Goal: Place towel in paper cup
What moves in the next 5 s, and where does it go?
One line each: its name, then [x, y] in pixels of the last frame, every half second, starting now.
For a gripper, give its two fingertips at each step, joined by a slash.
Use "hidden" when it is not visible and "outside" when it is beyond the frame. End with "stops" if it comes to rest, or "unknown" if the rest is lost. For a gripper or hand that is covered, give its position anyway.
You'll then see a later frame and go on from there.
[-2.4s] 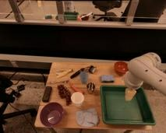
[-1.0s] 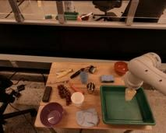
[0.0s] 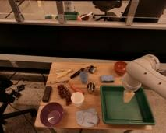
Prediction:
robot's right gripper: [128, 99]/[122, 79] [117, 105]/[109, 84] [110, 115]/[100, 93] [104, 122]/[93, 100] [99, 124]/[88, 103] [99, 124]/[88, 103] [94, 129]/[82, 108] [92, 131]/[79, 112] [92, 129]/[79, 111] [95, 128]/[82, 111] [96, 128]/[84, 111]

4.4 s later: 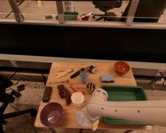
light blue towel: [87, 118] [87, 118] [87, 118] [86, 117] [86, 118] [85, 119] [83, 118] [79, 117] [74, 113] [68, 110] [63, 105]
robot's right gripper: [94, 128]/[82, 111] [96, 128]/[84, 111] [93, 124]/[86, 115] [92, 123]/[88, 118] [90, 120]/[89, 119] [89, 119]/[88, 118] [84, 117]/[83, 116] [78, 116]/[77, 115] [73, 116]/[72, 115] [68, 112]/[66, 111] [59, 106]/[58, 105]

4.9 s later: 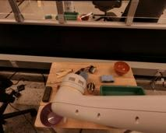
light blue towel: [64, 107] [61, 97] [59, 88] [69, 82] [75, 81] [75, 85] [75, 86] [76, 86] stops
robot's right gripper: [61, 107]/[60, 106] [56, 97]/[55, 96] [57, 89]/[55, 88] [65, 80]/[64, 79] [74, 76]/[73, 75] [73, 81]/[72, 80] [74, 82]/[73, 80] [74, 82]/[73, 81] [73, 83]/[72, 82] [73, 83]/[72, 82] [74, 83]/[74, 82]

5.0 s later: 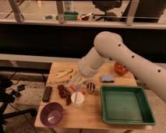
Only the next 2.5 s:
robot's right gripper: [74, 83]/[74, 82] [74, 84]/[74, 83] [75, 84]/[74, 83] [75, 85]/[74, 83] [76, 87]/[72, 82] [80, 92]/[68, 77]

